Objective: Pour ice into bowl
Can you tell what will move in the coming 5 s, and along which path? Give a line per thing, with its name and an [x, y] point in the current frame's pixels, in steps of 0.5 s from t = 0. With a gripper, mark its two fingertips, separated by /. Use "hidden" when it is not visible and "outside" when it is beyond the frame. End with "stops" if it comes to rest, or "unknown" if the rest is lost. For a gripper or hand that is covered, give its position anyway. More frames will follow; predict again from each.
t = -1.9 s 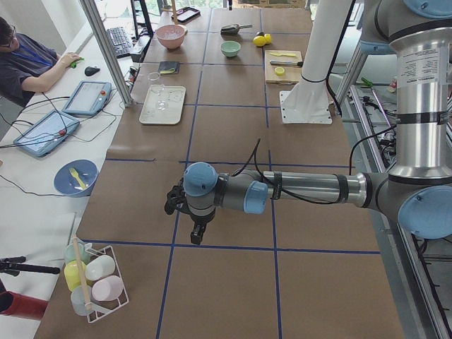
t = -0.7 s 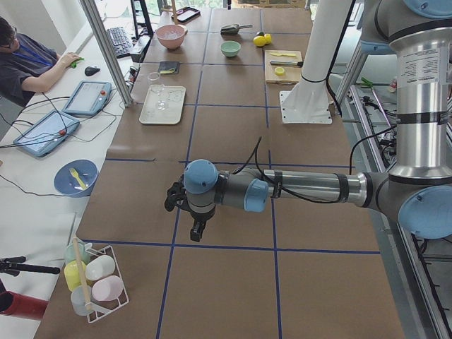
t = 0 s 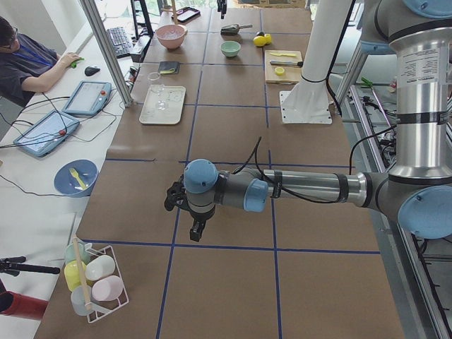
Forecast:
green bowl: [230, 49] [230, 49] [230, 49] [230, 49] [227, 51] [223, 54] [220, 61] [220, 80] [220, 100] [220, 111] [221, 112]
robot's right gripper: [223, 20]/[220, 13] [226, 35]/[225, 29] [230, 44]/[229, 38] [232, 46]/[231, 41] [229, 44]/[229, 44] [224, 44]/[224, 44] [220, 56]/[220, 55] [224, 73]/[224, 73] [220, 98]/[220, 98] [224, 106]/[224, 105] [220, 105]/[222, 101]

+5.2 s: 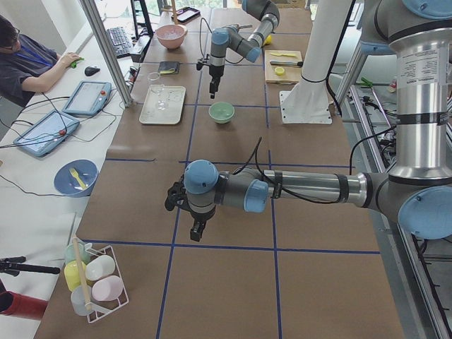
robot's left gripper: [199, 236]/[208, 212] [197, 232]/[207, 209] [194, 226]/[204, 204] [189, 223]/[201, 201] [179, 215]/[193, 194] [165, 189]/[182, 171] [173, 178]/[187, 160] [191, 182]/[200, 164] [206, 187]/[211, 169] [212, 193]/[217, 175] [215, 194]/[219, 177]
robot's right gripper: [212, 98]/[215, 92] [202, 64]/[204, 58] [208, 32]/[206, 25] [219, 11]/[215, 5] [230, 6]/outside stops

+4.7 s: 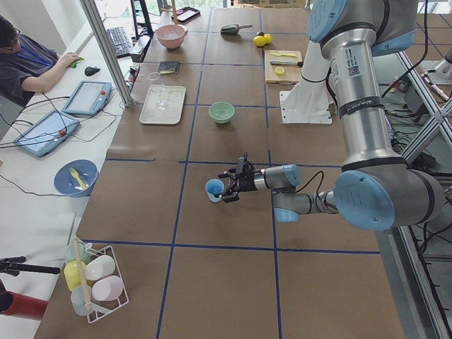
light blue cup: [215, 190] [215, 190] [215, 190] [215, 190] [215, 190] [215, 190] [213, 189] [210, 186] [208, 178] [207, 155] [206, 131]
robot's left gripper: [214, 195]/[218, 177] [215, 195]/[219, 178] [214, 197]/[218, 181] [214, 201]/[217, 185] [213, 203]/[217, 187] [212, 202]/[215, 186] [207, 202]/[211, 186] [205, 200]/[208, 185] [203, 192]/[206, 181] [198, 170]/[205, 162] [197, 139]/[205, 134]

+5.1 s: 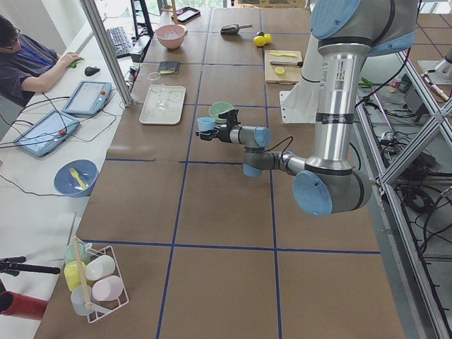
light blue cup: [206, 126] [208, 121] [209, 115] [210, 111] [210, 110] [210, 110] [209, 108] [207, 107] [206, 106] [204, 112] [202, 123]
robot's left gripper: [196, 133]/[205, 130] [193, 125]/[202, 123] [196, 115]/[203, 118] [204, 109]/[210, 116] [206, 105]/[210, 116] [204, 105]/[207, 116] [202, 104]/[204, 116] [202, 102]/[204, 114] [199, 102]/[204, 112] [193, 109]/[201, 115] [191, 125]/[200, 125]
robot's right gripper: [233, 7]/[232, 1] [235, 6]/[233, 0] [236, 6]/outside [236, 5]/outside [236, 4]/outside [237, 4]/outside [238, 3]/outside stops

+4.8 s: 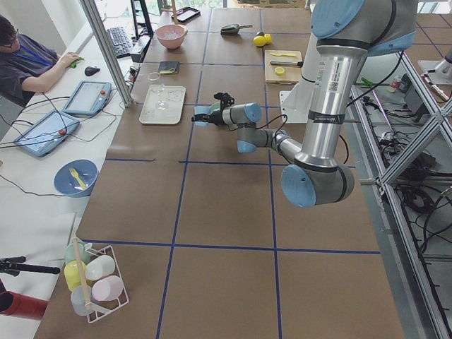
light blue cup: [202, 116] [202, 136] [201, 156] [202, 169] [204, 175] [206, 181] [209, 184] [211, 186] stops
robot's left gripper: [192, 120]/[201, 122] [193, 137]/[201, 132] [199, 166]/[204, 154] [194, 184]/[197, 172] [199, 188]/[202, 176] [201, 192]/[203, 180] [204, 195]/[207, 183] [205, 196]/[208, 184] [206, 197]/[209, 183] [207, 198]/[210, 181] [207, 192]/[211, 175]

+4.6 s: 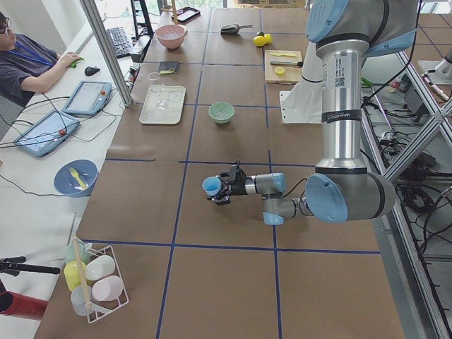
robot's left gripper: [207, 198]/[210, 181] [207, 191]/[211, 174] [207, 186]/[213, 169] [197, 182]/[205, 166] [175, 185]/[187, 174] [149, 194]/[166, 183] [155, 215]/[168, 197] [170, 236]/[177, 211] [179, 243]/[184, 218] [183, 248]/[192, 223] [187, 249]/[197, 224]
robot's right gripper: [238, 0]/outside [237, 0]/outside outside outside outside outside outside outside [229, 3]/outside [222, 18]/[220, 13] [224, 45]/[224, 40]

